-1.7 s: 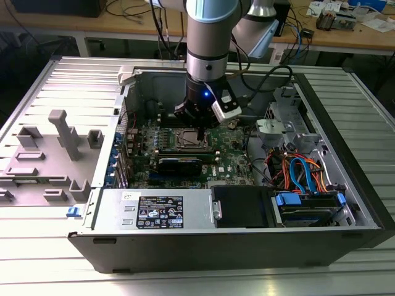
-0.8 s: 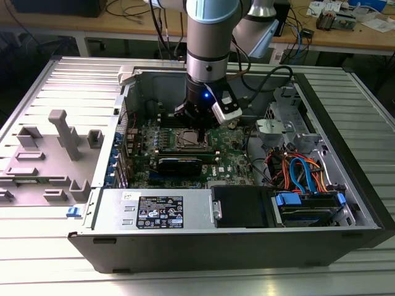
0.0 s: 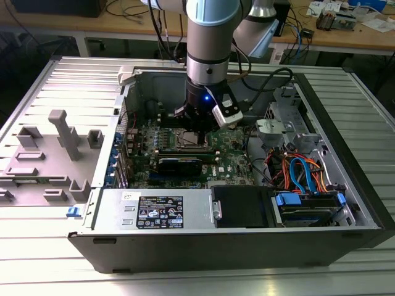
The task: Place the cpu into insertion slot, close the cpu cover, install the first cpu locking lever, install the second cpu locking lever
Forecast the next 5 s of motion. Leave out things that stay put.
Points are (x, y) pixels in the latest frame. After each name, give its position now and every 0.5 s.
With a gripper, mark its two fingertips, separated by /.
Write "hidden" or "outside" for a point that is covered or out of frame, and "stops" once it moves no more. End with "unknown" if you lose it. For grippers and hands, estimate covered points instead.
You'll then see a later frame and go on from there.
gripper: (201, 142)/(201, 142) (201, 142)/(201, 142) (200, 141)/(200, 141) (198, 141)/(198, 141) (198, 141)/(198, 141) (198, 142)/(198, 142) (198, 141)/(197, 141) (193, 142)/(193, 142) (193, 145)/(192, 145) (187, 144)/(187, 144) (185, 145)/(185, 145)

